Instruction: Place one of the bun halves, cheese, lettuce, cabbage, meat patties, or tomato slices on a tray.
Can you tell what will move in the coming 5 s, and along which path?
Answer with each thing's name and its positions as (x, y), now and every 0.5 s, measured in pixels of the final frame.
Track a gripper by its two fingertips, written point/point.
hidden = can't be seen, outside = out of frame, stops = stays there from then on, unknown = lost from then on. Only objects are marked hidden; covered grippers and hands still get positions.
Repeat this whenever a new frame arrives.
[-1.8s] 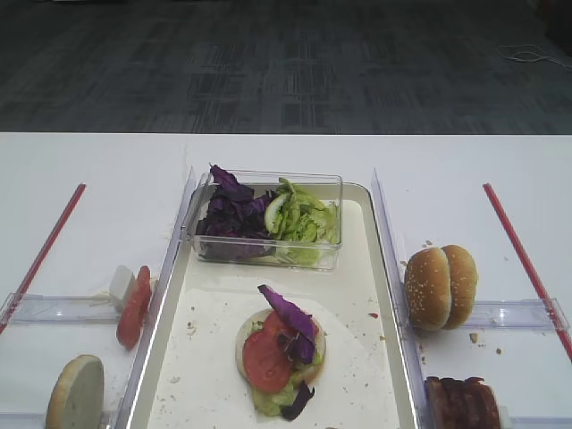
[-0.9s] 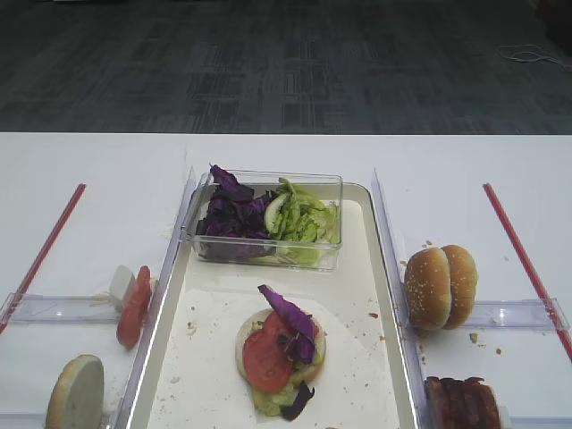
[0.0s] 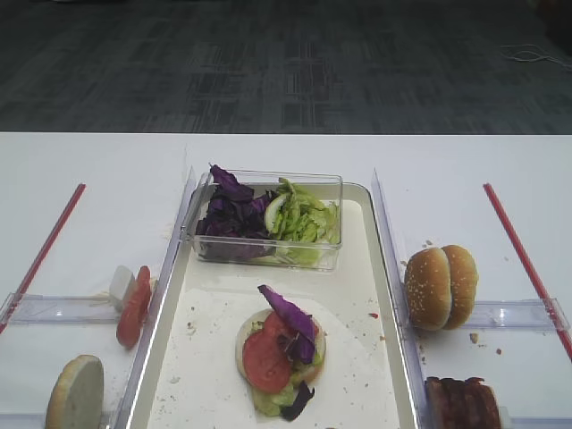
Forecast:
robot's right gripper: outside outside outside (570, 259)/outside (561, 247)/outside (482, 255)/(528, 252) (427, 264)/(471, 259) (418, 266)/(461, 262) (412, 276)/(452, 273) (410, 285)/(442, 282) (418, 285)/(435, 283)

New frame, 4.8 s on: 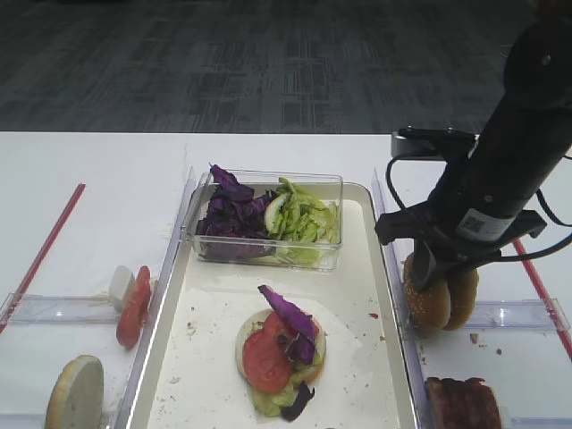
sesame bun top: (427, 290) (415, 283) (402, 276) (389, 269) (324, 237) (280, 228) (279, 261) (278, 295) (277, 324) (279, 335) (290, 354)
robot's right gripper: (417, 284)/(436, 282) (415, 275)/(432, 273) (406, 242)/(423, 241) (386, 257)/(402, 256) (299, 211)/(314, 219) (285, 203)/(299, 212) (285, 232)/(298, 241) (288, 292)/(300, 300) (280, 303)/(292, 311) (280, 314)/(295, 325) (276, 317)/(311, 340)

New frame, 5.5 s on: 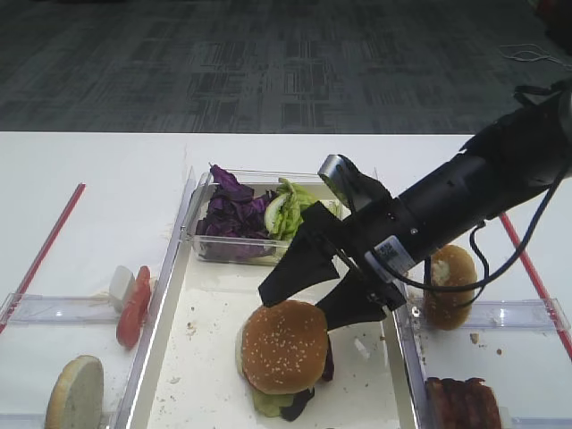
robot's right gripper: (268, 301)/(301, 325) (270, 278)/(303, 296) (282, 281)/(317, 293) (272, 247)/(305, 259) (294, 194)/(330, 197) (340, 195)/(377, 187) (441, 180)/(483, 180) (517, 186)/(562, 184) (522, 203)/(570, 203) outside outside

